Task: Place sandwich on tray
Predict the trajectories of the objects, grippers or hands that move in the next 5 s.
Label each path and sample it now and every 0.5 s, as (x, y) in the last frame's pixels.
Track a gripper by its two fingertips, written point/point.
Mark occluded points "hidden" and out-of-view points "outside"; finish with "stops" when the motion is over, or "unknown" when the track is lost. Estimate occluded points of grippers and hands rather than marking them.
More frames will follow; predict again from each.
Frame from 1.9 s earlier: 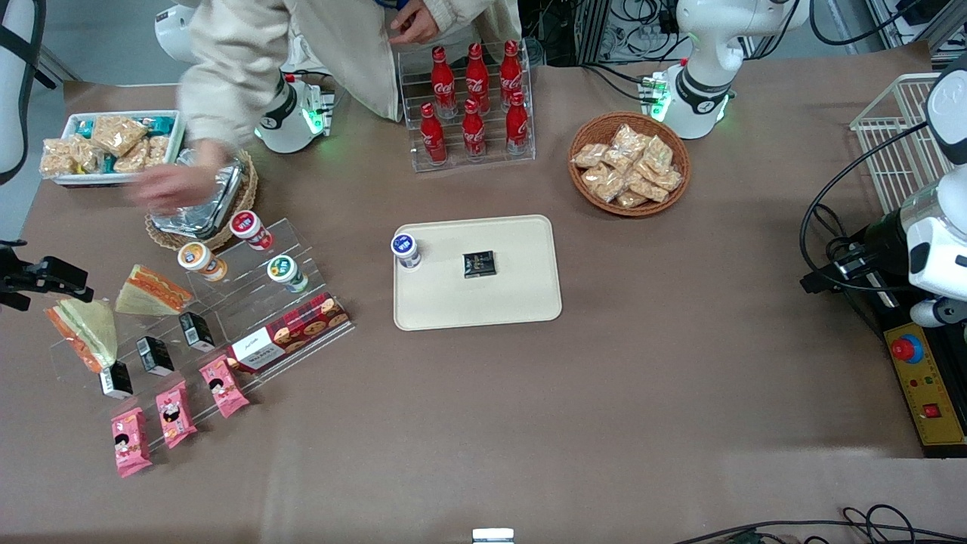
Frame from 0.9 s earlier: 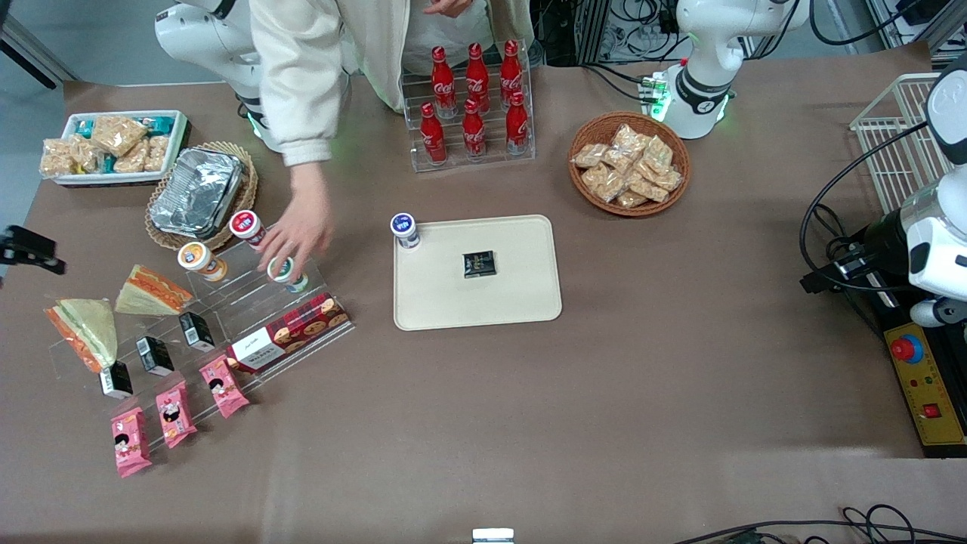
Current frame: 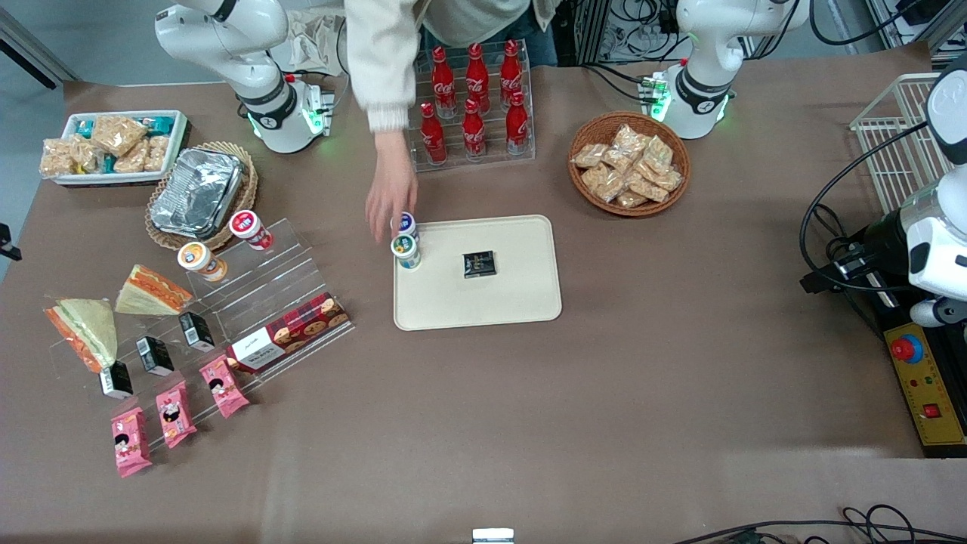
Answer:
wrapped triangle sandwich: (88, 331) (88, 331) (88, 331) (88, 331) (73, 342) (85, 354) (195, 344) (342, 326) (413, 316) (441, 304) (461, 300)
gripper: outside/(19, 257) (12, 319)/(62, 291) (37, 339)/(82, 310) (71, 341)/(110, 315) (83, 341)/(101, 328) (51, 354)/(65, 343) (183, 349)/(191, 337) (344, 323)/(347, 311) (417, 322)/(418, 311) (447, 310)/(447, 301) (464, 307)/(464, 298)

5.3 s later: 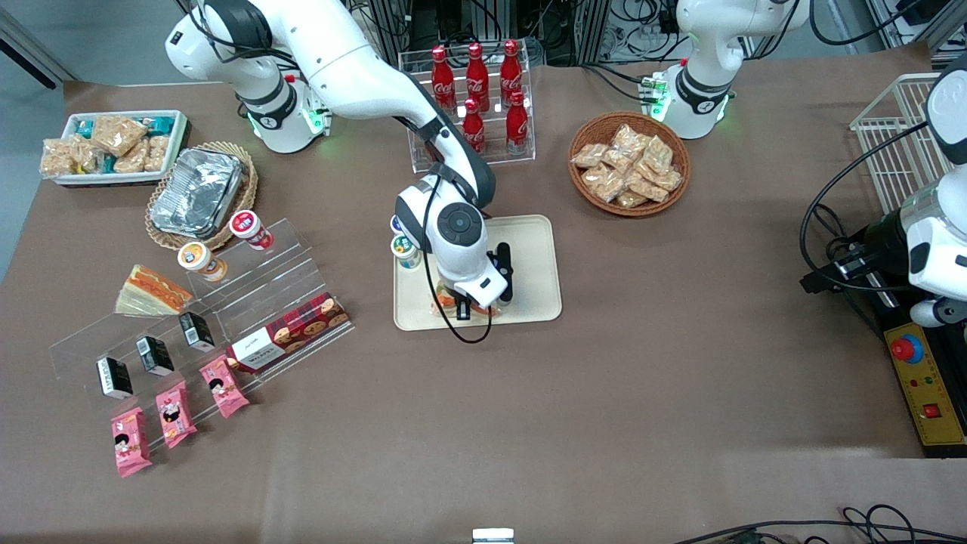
gripper: (464, 309)/(464, 300) (465, 306)/(465, 297) (464, 318)/(463, 287) (426, 317)/(430, 276) (330, 331)/(348, 286) (192, 364)/(231, 323) (98, 387)/(153, 353) (30, 350)/(91, 326) (24, 323)/(82, 306) (28, 308)/(84, 296) (37, 301)/(95, 288)

